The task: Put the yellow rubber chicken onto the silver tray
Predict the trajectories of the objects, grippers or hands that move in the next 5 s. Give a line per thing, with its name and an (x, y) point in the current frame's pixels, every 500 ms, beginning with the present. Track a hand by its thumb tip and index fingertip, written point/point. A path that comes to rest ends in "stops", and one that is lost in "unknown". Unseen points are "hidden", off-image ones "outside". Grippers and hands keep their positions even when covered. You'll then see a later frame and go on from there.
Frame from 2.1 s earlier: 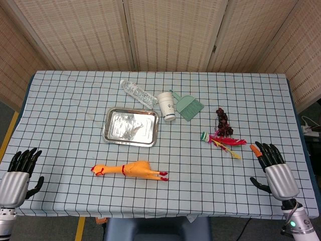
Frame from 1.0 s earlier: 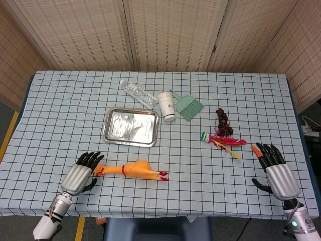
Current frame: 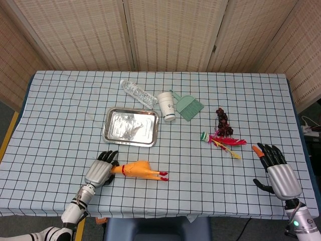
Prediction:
yellow rubber chicken: (132, 170) (133, 171) (135, 171) (137, 166) (144, 170) (149, 171) (149, 170) (148, 169) (148, 170) (150, 174) (148, 174)
left hand: (113, 175)/(118, 151) (114, 173)/(116, 162) (115, 174)/(118, 164) (117, 175)/(119, 165) (124, 178)/(126, 167) (128, 177)/(131, 167) (129, 177)/(132, 166) (129, 176)/(132, 166) (129, 177)/(132, 166) (127, 179)/(132, 169) (126, 177)/(130, 168)
right hand: (253, 180)/(253, 147) (253, 181)/(252, 148) (252, 183)/(250, 149) (241, 184)/(240, 150) (201, 181)/(190, 146) (167, 187)/(152, 153) (155, 182)/(146, 155) (150, 176)/(145, 159) (150, 177)/(142, 156) (156, 184)/(141, 152) (158, 185)/(142, 153)

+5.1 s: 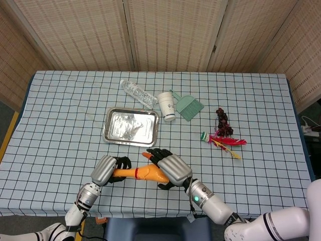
yellow rubber chicken: (148, 174) (146, 172) (146, 172) (145, 172) (137, 159) (131, 140) (132, 125) (132, 123) (133, 125) stops
left hand: (125, 177)/(130, 168) (126, 176)/(130, 167) (125, 175)/(129, 166) (122, 173)/(126, 163) (116, 162)/(119, 152) (110, 145)/(112, 136) (113, 132)/(114, 123) (113, 130)/(115, 114) (114, 131)/(116, 105) (115, 131)/(117, 106) (114, 134)/(117, 110)
right hand: (158, 185)/(142, 154) (153, 181)/(144, 162) (153, 180)/(144, 163) (160, 187)/(146, 162) (172, 187)/(156, 151) (192, 182)/(179, 145) (201, 179)/(188, 143) (201, 178)/(189, 142) (203, 178)/(191, 141) (204, 178)/(192, 140) (205, 178)/(194, 140)

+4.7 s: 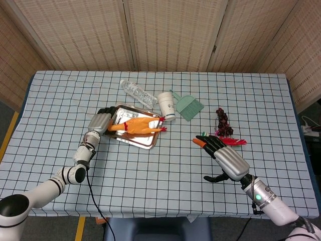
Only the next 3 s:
yellow rubber chicken: (133, 126) (131, 128) (131, 127) (129, 130) stops
left hand: (115, 133)/(118, 108) (114, 135)/(117, 112) (116, 132)/(117, 109) (116, 139)/(119, 116) (94, 146)/(95, 120) (68, 163)/(68, 135) (54, 183)/(53, 156)
right hand: (204, 177)/(193, 140) (205, 179)/(194, 140) (206, 179)/(195, 141) (206, 181)/(195, 143) (213, 184)/(202, 147) (231, 188)/(225, 152) (251, 190)/(250, 157)

